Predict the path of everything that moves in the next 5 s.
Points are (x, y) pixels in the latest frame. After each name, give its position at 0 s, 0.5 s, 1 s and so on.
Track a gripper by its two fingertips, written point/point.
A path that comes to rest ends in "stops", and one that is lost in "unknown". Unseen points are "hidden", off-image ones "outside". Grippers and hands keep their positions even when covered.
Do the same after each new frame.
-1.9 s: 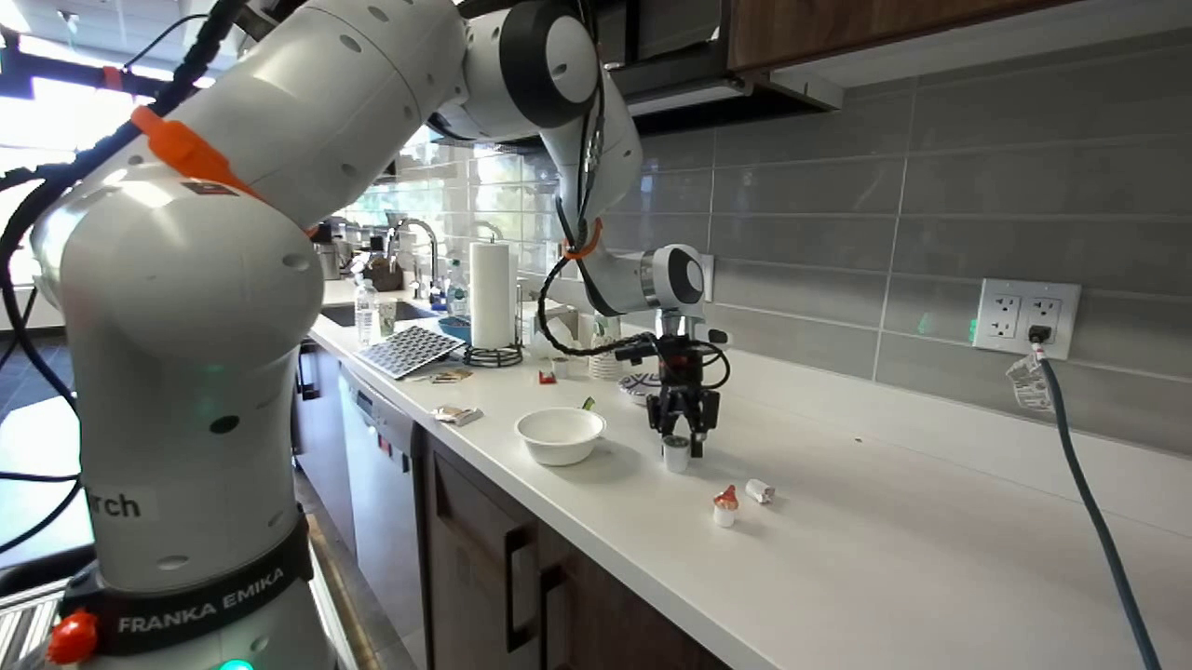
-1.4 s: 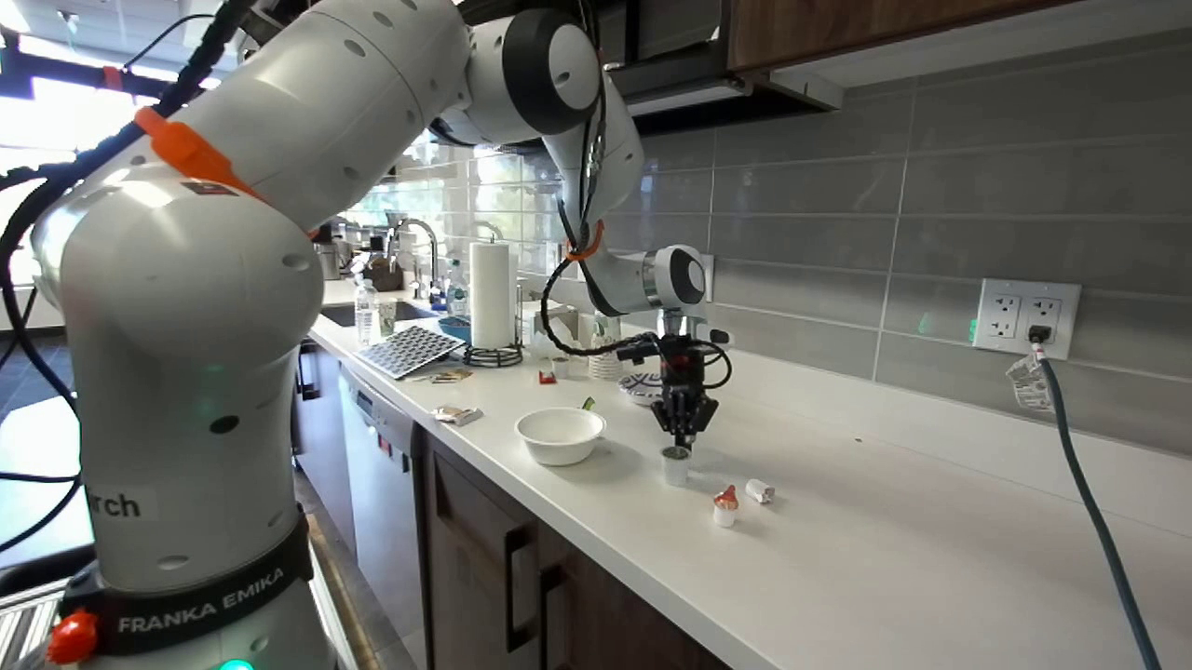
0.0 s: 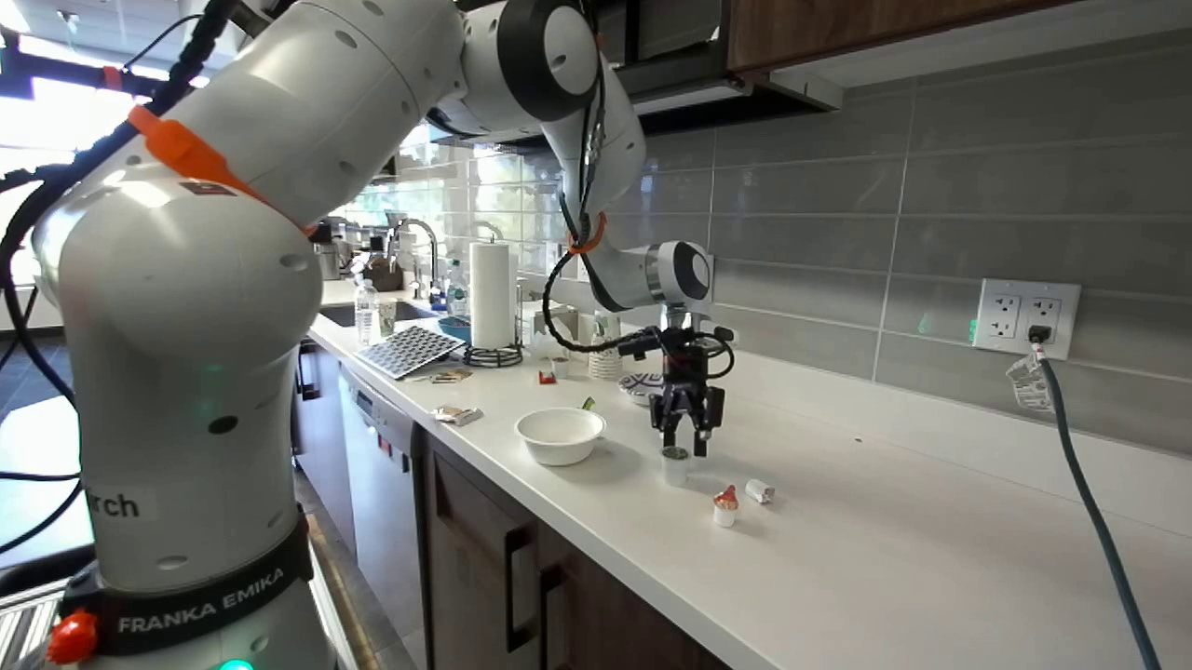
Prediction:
white coffee pod with dark lid: (674, 465) (674, 465) (672, 467) (664, 451) (639, 404) (619, 373) (596, 365) (592, 359) hidden hidden hidden
gripper: (702, 454)/(673, 455) (696, 463)/(669, 464) (693, 466)/(670, 466) (686, 453)/(664, 453) (659, 405)/(639, 406) (634, 373)/(616, 372) (610, 374)/(592, 369) (611, 370)/(593, 366) (573, 355)/(555, 346) (569, 347)/(550, 337) (579, 346)/(559, 336)

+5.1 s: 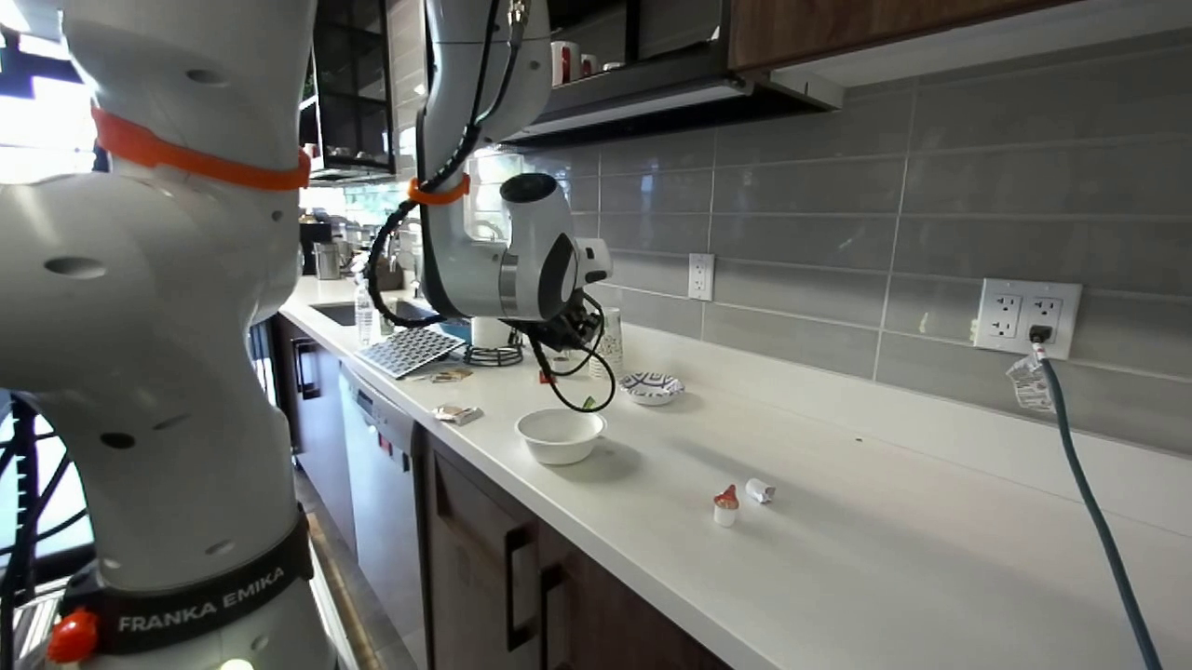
gripper: (581, 344)/(561, 334) (580, 313)/(560, 300) (578, 307)/(558, 293) (588, 297)/(567, 280) (586, 297)/(566, 280) (600, 280)/(582, 260) (601, 282)/(586, 260) (584, 270)/(570, 247) (574, 264)/(559, 242) (576, 256)/(556, 238) (575, 253)/(553, 236)

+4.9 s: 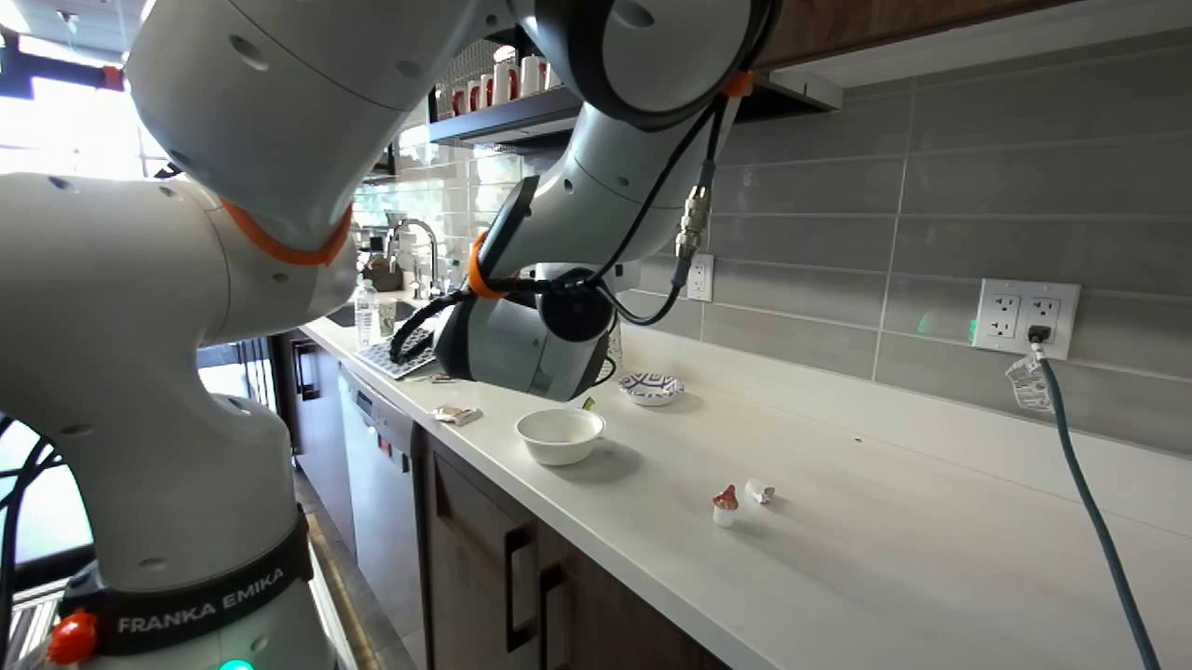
gripper: (575, 253)/(553, 236) (575, 253)/(553, 237) (576, 253)/(555, 237) (585, 254)/(563, 239) (591, 259)/(569, 244) (600, 277)/(578, 262) (604, 296)/(583, 282) (605, 301)/(584, 287) (612, 328)/(590, 316) (623, 384)/(598, 376) (648, 438)/(619, 431)

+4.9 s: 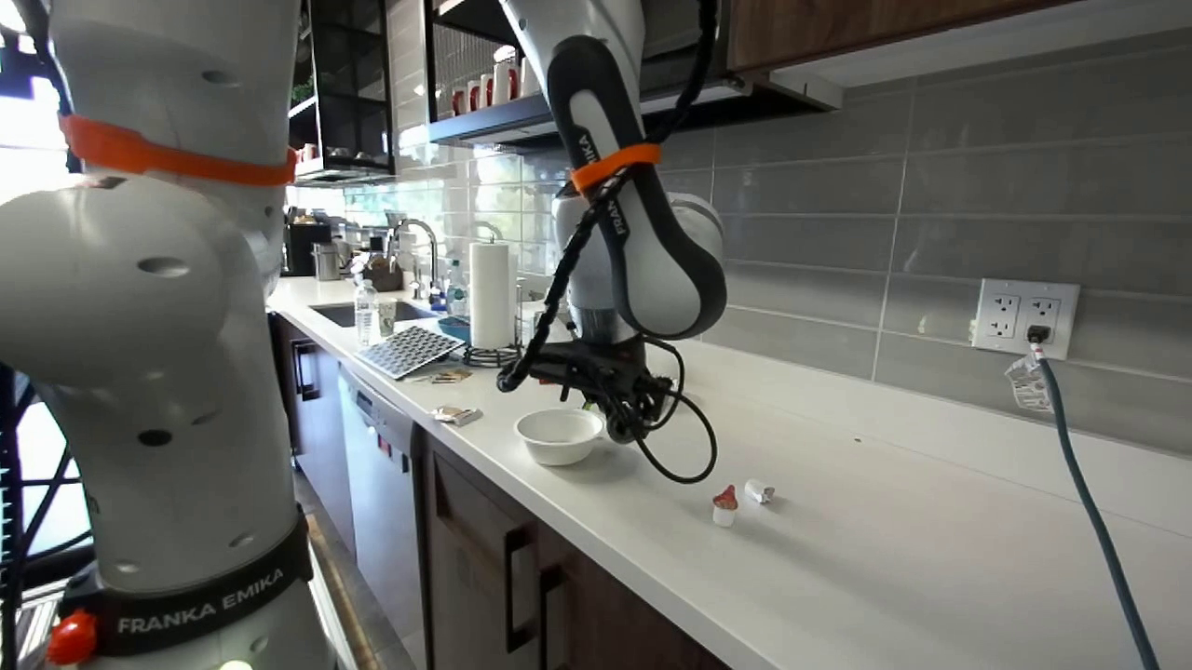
white coffee pod with dark lid: (624, 432) (668, 440) (664, 400) (665, 373) (683, 383) (680, 408) (663, 447) (654, 480) (656, 499) stops
gripper: (643, 432)/(615, 425) (687, 444)/(658, 440) (681, 384)/(654, 382) (679, 374)/(652, 373) (702, 381)/(674, 381) (704, 409)/(674, 408) (683, 451)/(654, 449) (675, 482)/(645, 480) (683, 500)/(647, 497) (702, 466)/(651, 462) (706, 394)/(658, 393)

